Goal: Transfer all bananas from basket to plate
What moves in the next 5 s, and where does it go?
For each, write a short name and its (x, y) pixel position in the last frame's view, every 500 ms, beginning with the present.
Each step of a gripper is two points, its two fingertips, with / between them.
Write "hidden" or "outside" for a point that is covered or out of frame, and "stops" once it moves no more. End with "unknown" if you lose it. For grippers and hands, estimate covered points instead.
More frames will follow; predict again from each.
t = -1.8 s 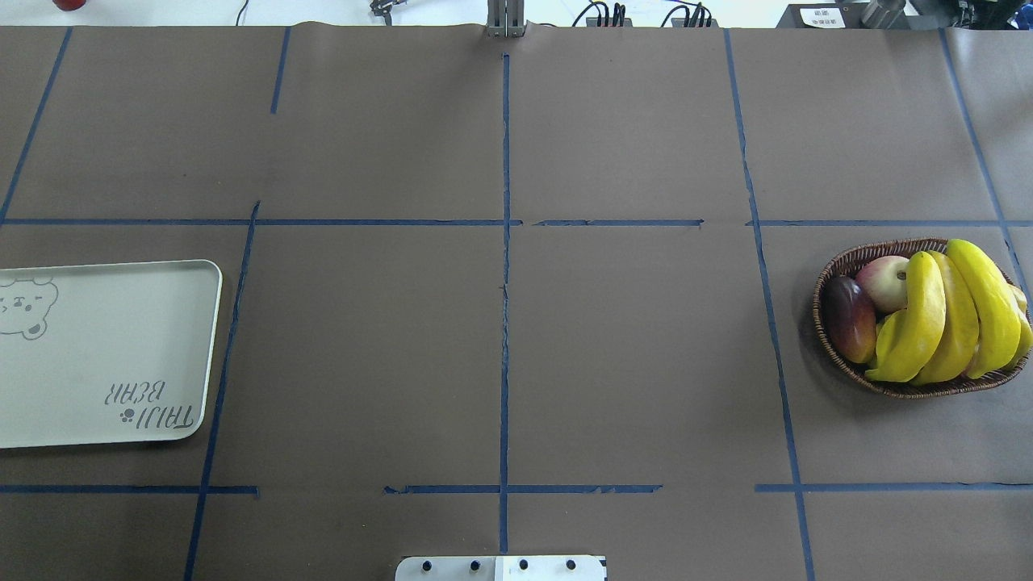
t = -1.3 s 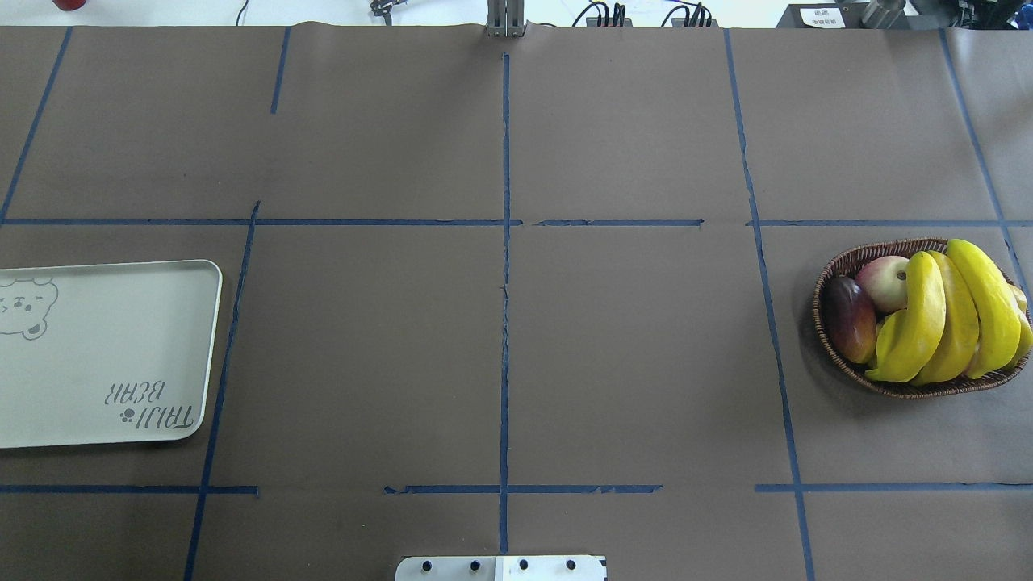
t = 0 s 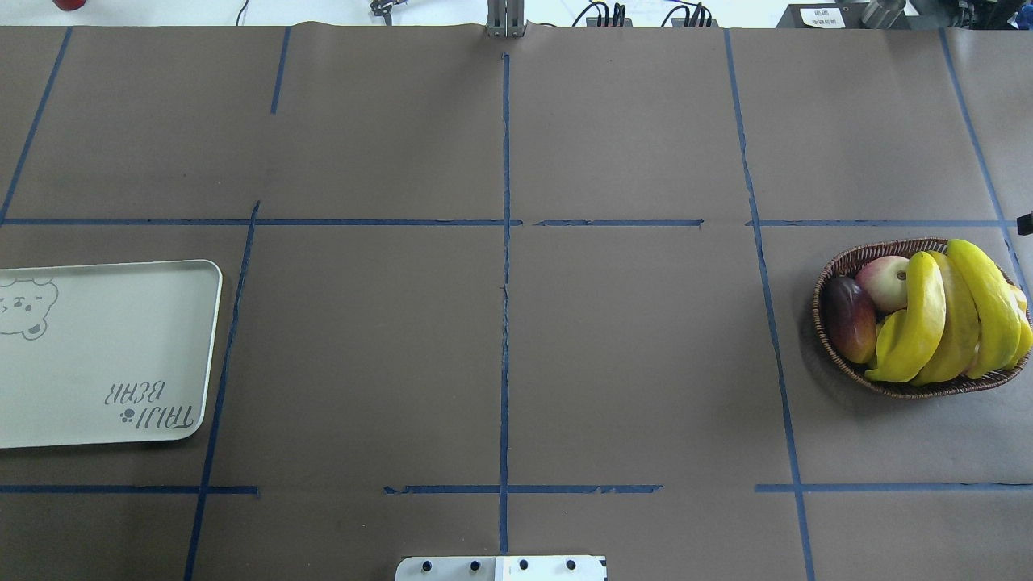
yellow banana: (917, 321) (917, 321) (917, 321) (917, 321) (917, 321) (917, 321) (919, 322) (928, 313) (906, 288) (838, 265) (760, 256)
robot's right gripper: (1020, 229)/outside (952, 240)/(1016, 243) (916, 259)/(972, 260) (907, 277)/(959, 276) (901, 286)/(950, 284) (897, 293)/(942, 290) (901, 292)/(931, 290) (908, 278)/(937, 277) (893, 250)/(922, 251) (827, 217)/(855, 219) (750, 212)/(777, 214)

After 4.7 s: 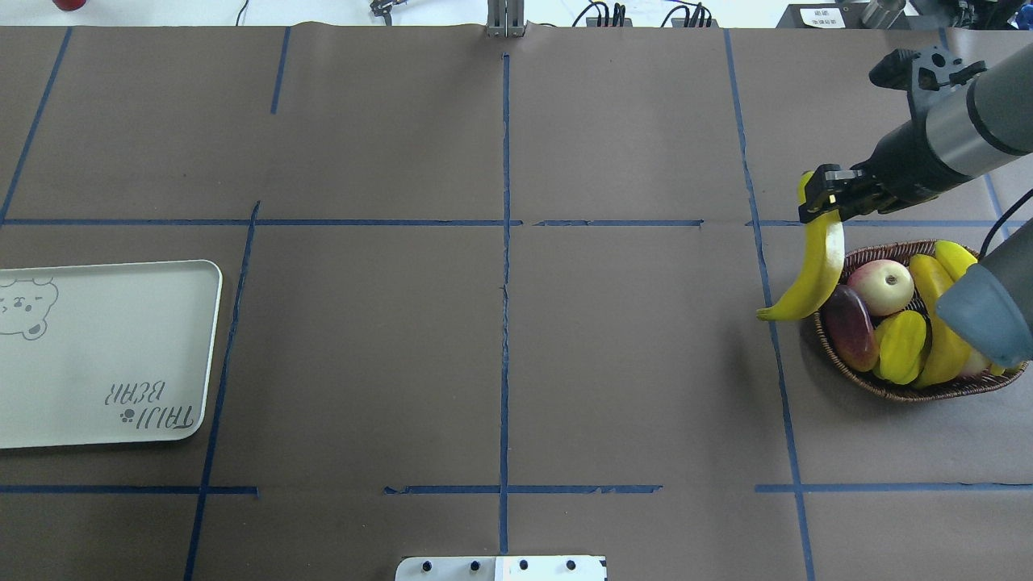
yellow banana: (815, 258) (735, 255) (655, 252) (587, 253) (546, 260) (522, 273) (503, 286) (482, 299) (464, 306) stops
robot's left gripper: outside outside (39, 179)/(80, 199) (168, 190)/(204, 207) (233, 207)/(262, 226) (293, 223)/(321, 237) (384, 289)/(405, 313) (413, 303)/(435, 329) (428, 320)/(451, 346) (441, 337)/(465, 364) (449, 340)/(468, 361)
robot's right gripper: (802, 216)/(829, 217) (724, 208)/(752, 211) (649, 202)/(675, 208) (585, 204)/(609, 212) (544, 213)/(568, 223) (524, 222)/(549, 232) (497, 240)/(522, 249) (476, 252)/(502, 261) (458, 253)/(485, 263) stops

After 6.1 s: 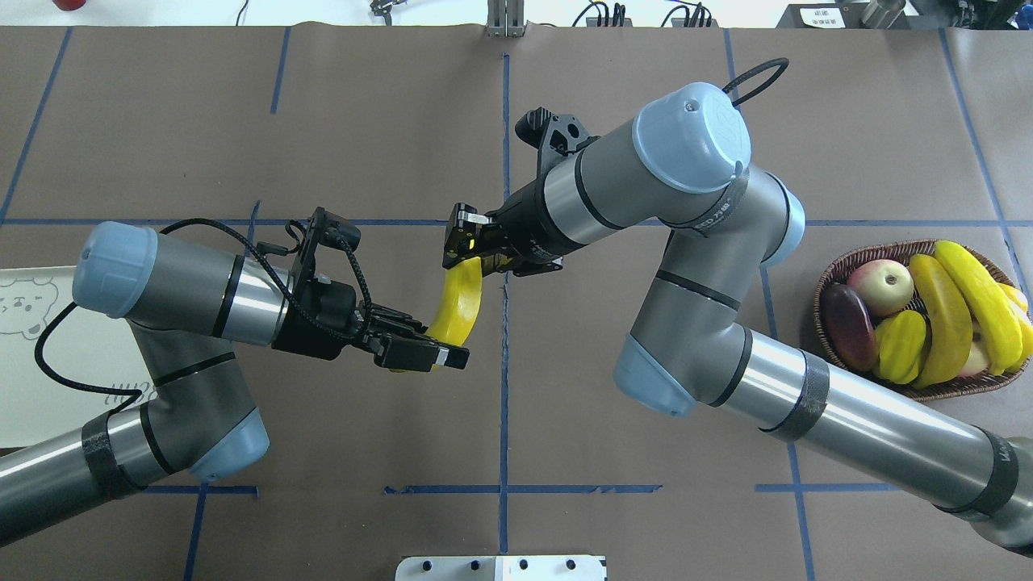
yellow banana: (455, 307) (451, 306) (420, 290) (337, 245) (250, 216) (160, 213) (73, 268) (29, 299) (24, 309) (19, 319) (19, 330)
robot's left gripper: (451, 343)/(466, 359) (452, 343)/(463, 354) (438, 327)/(450, 337) (355, 286)/(370, 291) (267, 242)/(285, 244) (161, 242)/(183, 247) (52, 314)/(77, 319) (13, 341)/(34, 353) (10, 348)/(28, 363) (3, 358)/(21, 371) outside/(17, 376)
robot's right gripper: (448, 261)/(475, 270) (435, 247)/(492, 270) (438, 242)/(500, 266) (474, 219)/(534, 243) (518, 206)/(579, 225) (563, 205)/(628, 216) (594, 210)/(659, 216) (601, 213)/(666, 218) (601, 214)/(666, 218) stops

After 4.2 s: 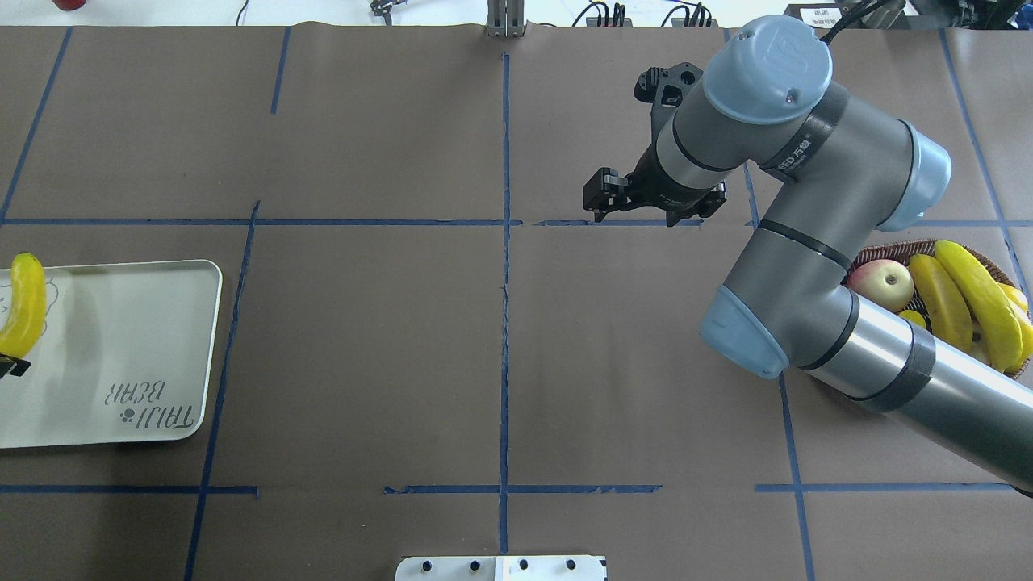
yellow banana: (21, 315) (18, 322) (21, 337) stops
robot's left gripper: (5, 354)/(23, 367) (1, 360)/(20, 373) outside/(17, 378) outside/(20, 376) outside/(4, 337) outside/(35, 286) (37, 247)/(101, 249) (101, 259)/(165, 259) stops
robot's right gripper: (600, 216)/(665, 220) (598, 220)/(663, 223) (597, 222)/(661, 225) (596, 219)/(661, 223) (619, 201)/(685, 205) (709, 197)/(774, 188) (820, 209)/(880, 189) (934, 232)/(994, 207) (990, 280)/outside (976, 312)/outside (979, 326)/outside

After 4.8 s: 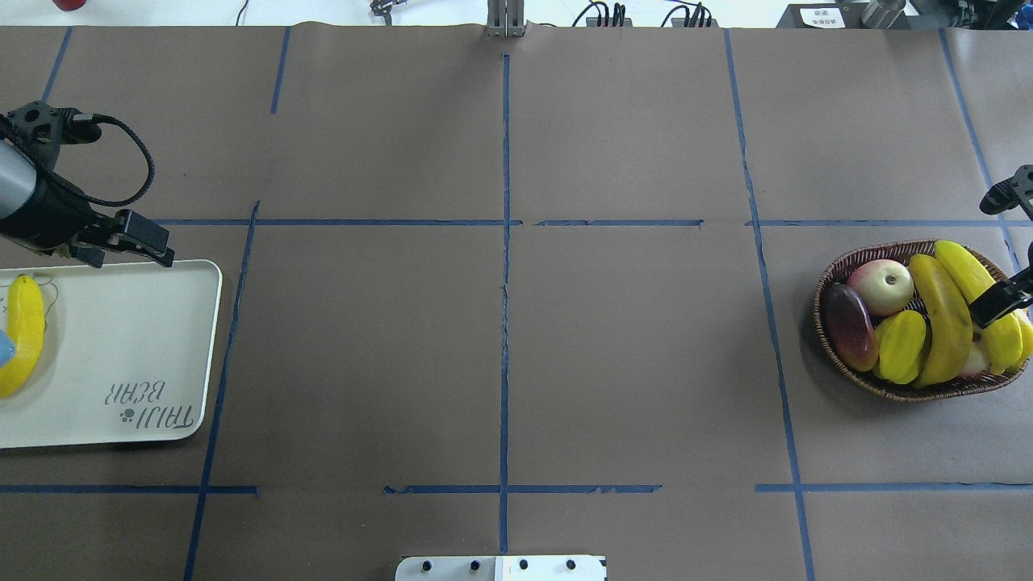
yellow banana: (985, 303) (985, 302) (986, 301) (987, 300) (989, 299) (995, 274) (1003, 242) (1001, 207) (959, 167) (869, 176) (746, 187)
robot's left gripper: (104, 260)/(169, 260) (102, 262)/(167, 262) (101, 263)/(166, 263) (101, 263)/(165, 263) (101, 263)/(165, 263) (101, 263)/(166, 264) (102, 263)/(166, 264) (103, 262)/(168, 262) (105, 261)/(169, 262) (113, 259)/(177, 259) (148, 244)/(212, 235)
robot's right gripper: (978, 322)/outside (979, 330)/outside (982, 332)/(1030, 310) (988, 330)/(1021, 315) (989, 330)/(1019, 317) (991, 327)/(1016, 315) (1008, 299)/outside (1010, 254)/outside (953, 209)/(981, 199) (866, 213)/(892, 205) (737, 219)/(762, 216)

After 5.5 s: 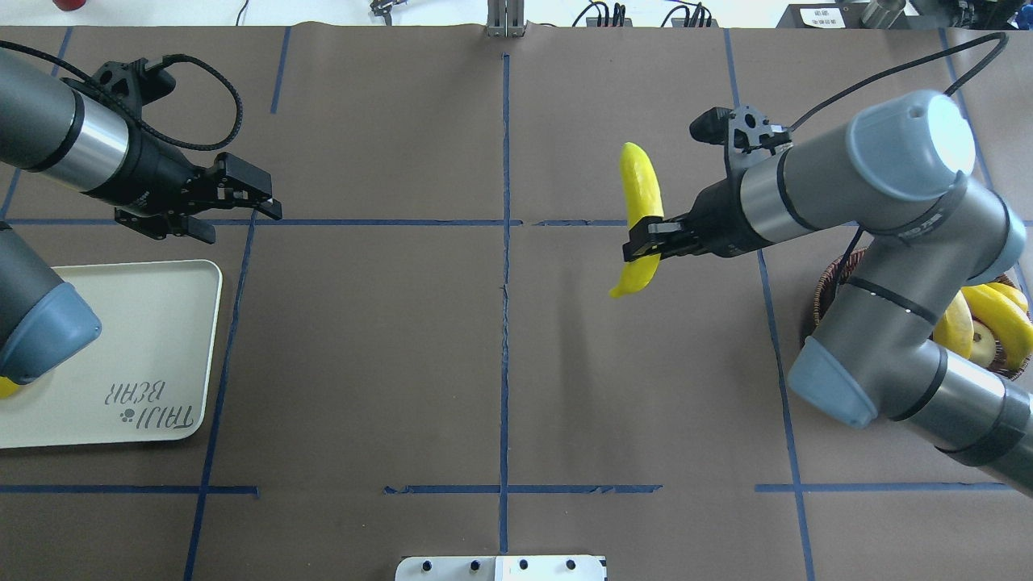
yellow banana: (642, 220) (564, 265) (520, 307) (488, 318) (471, 321) stops
robot's left gripper: (213, 235)/(274, 214) (271, 238)/(324, 206) (332, 226)/(383, 186) (380, 250)/(430, 210) (423, 280)/(474, 244) (447, 287)/(499, 251) (452, 291)/(502, 257) (464, 288)/(498, 266) (469, 286)/(494, 270) stops
robot's right gripper: (630, 252)/(653, 252) (544, 301)/(568, 302) (499, 349)/(523, 348) (470, 360)/(494, 359) (453, 356)/(477, 355) (445, 356)/(470, 356) (444, 356)/(469, 355) (443, 354)/(468, 354) (443, 353)/(468, 353) (443, 352)/(468, 352) (433, 340)/(492, 343)

